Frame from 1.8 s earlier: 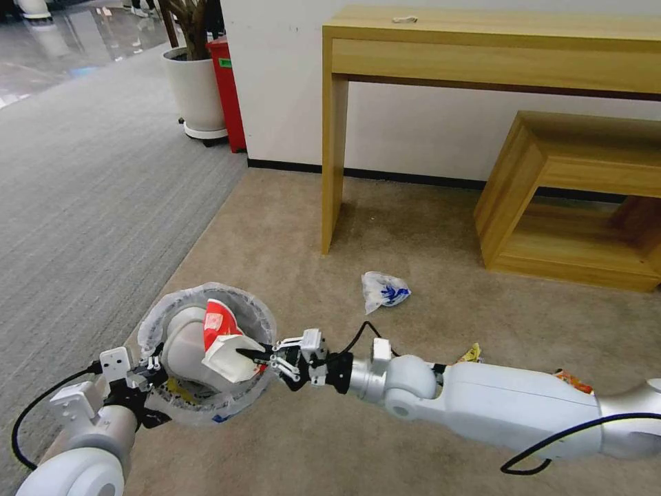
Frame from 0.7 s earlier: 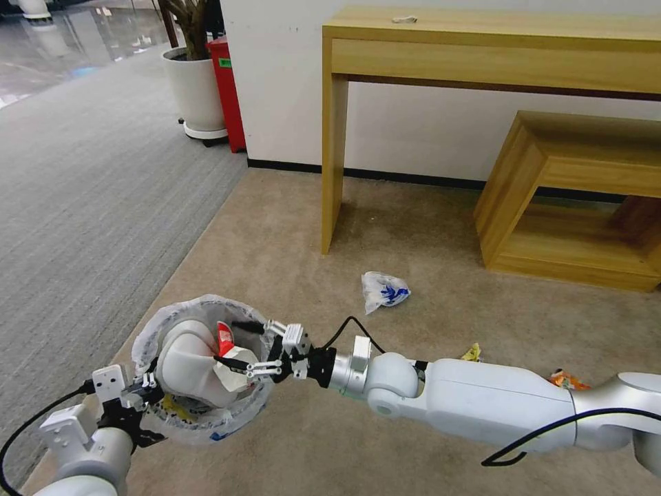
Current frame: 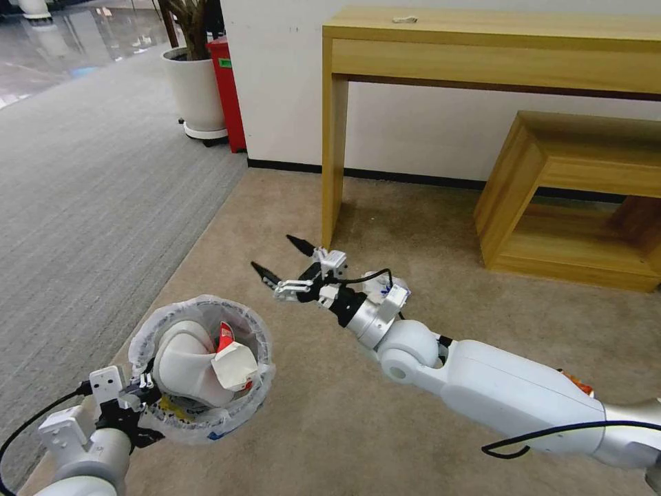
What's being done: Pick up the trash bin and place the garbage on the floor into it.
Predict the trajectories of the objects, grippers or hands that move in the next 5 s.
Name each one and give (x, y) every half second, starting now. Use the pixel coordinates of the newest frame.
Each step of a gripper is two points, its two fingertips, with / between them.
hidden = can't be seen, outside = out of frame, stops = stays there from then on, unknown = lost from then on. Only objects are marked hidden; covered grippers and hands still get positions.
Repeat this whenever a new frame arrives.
yellow snack wrapper: hidden hidden hidden hidden (423, 340) (415, 337) (407, 334) (405, 338) (406, 347) (407, 357) (410, 372)
white plastic bag with blue print: (383, 290) (383, 290) (367, 290) (351, 289) (335, 288) (326, 289) (317, 289) (312, 294) (312, 301) (311, 308) (311, 320)
robot's right gripper: (290, 238)/(256, 265) (377, 216)/(339, 228) (445, 226)/(403, 235) (457, 236)/(416, 244) (446, 237)/(405, 246) (442, 235)/(402, 245) (444, 234)/(404, 245) (442, 236)/(402, 248) (439, 238)/(400, 250) (436, 237)/(397, 249) (434, 238)/(395, 251)

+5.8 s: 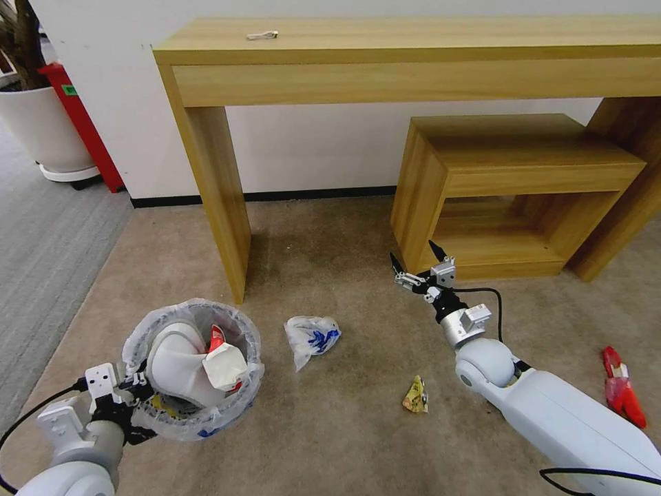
yellow snack wrapper: (416, 397) (417, 400) (417, 401) (417, 401) (417, 401) (417, 401) (417, 401) (419, 400) (401, 348) (352, 288) (277, 293)
robot's right gripper: (430, 243)/(392, 255) (434, 252)/(395, 263) (452, 287)/(413, 292) (481, 357)/(439, 355) (479, 402)/(438, 399) (450, 402)/(412, 400) (441, 401)/(407, 400) (428, 402)/(415, 402) (410, 363)/(409, 363) (356, 253)/(355, 253) (261, 296)/(261, 296)

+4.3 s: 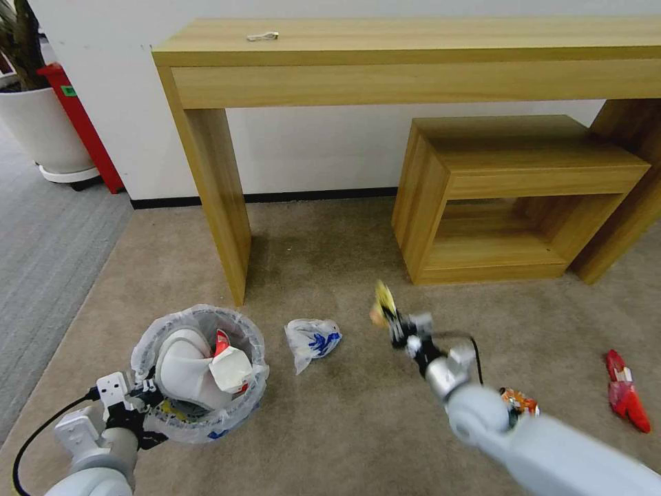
yellow snack wrapper: (383, 305) (305, 262) (236, 338) (231, 364) (227, 390) (226, 397) (225, 400) (224, 402) (227, 400) stops
robot's right gripper: (379, 293)/(378, 293) (296, 269)/(295, 269) (237, 341)/(236, 342) (234, 351)/(227, 365) (242, 323)/(217, 361) (291, 276)/(254, 297) (332, 315)/(298, 314) (336, 330)/(303, 334) (346, 331)/(323, 355) (325, 330)/(306, 358) (326, 331)/(312, 356)

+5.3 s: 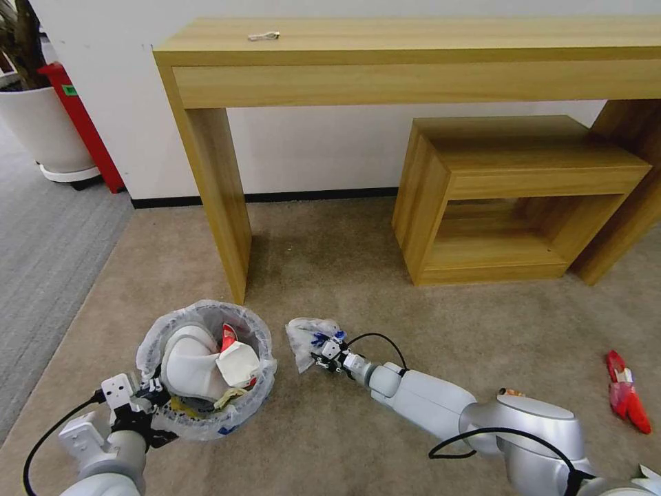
white plastic bag with blue print: (313, 341) (313, 340) (311, 296) (294, 258) (232, 274) (202, 334) (193, 366) (202, 366) (210, 368) (206, 372) (206, 372)
robot's right gripper: (319, 337)/(311, 352) (314, 340)/(314, 340) (331, 315)/(331, 315) (302, 238)/(302, 239) (251, 268)/(251, 268) (227, 341)/(227, 341) (205, 357)/(205, 357) (226, 357)/(226, 357) (228, 347)/(224, 358) (241, 327)/(227, 363) (256, 311)/(236, 357)

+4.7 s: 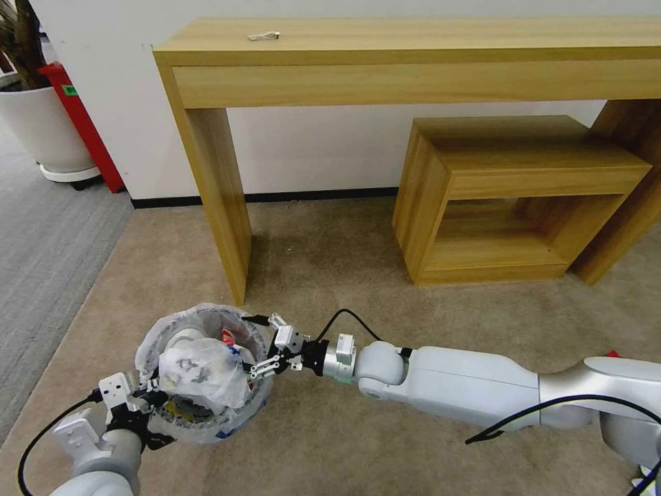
white plastic bag with blue print: (206, 373) (206, 372) (208, 370) (208, 376) (209, 382) (209, 385) stops
robot's right gripper: (247, 317)/(228, 362) (256, 314)/(237, 361) (261, 309)/(243, 355) (269, 320)/(254, 369) (278, 298)/(258, 342) (358, 244)/(324, 264) (430, 234)/(390, 243) (453, 236)/(411, 244) (454, 241)/(412, 249) (448, 239)/(407, 247) (442, 238)/(402, 247)

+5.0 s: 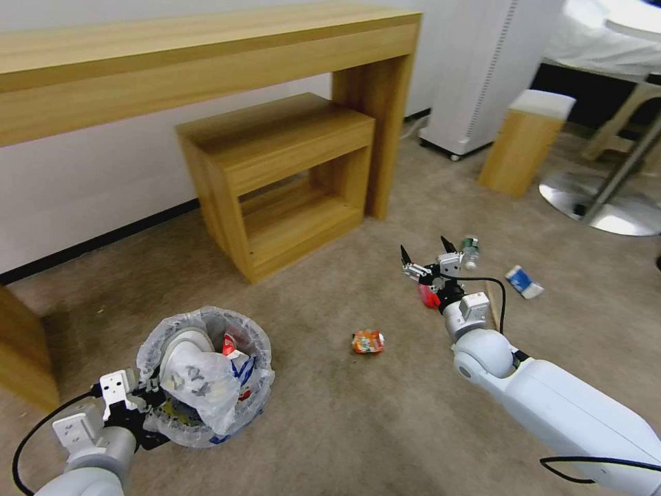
robot's right gripper: (442, 238)/(402, 247) (441, 238)/(401, 248) (444, 239)/(404, 249) (445, 239)/(404, 249) (444, 241)/(403, 251) (440, 243)/(400, 253) (428, 242)/(389, 254) (403, 271)/(372, 295) (405, 317)/(379, 343) (411, 341)/(380, 352) (388, 345)/(357, 355)

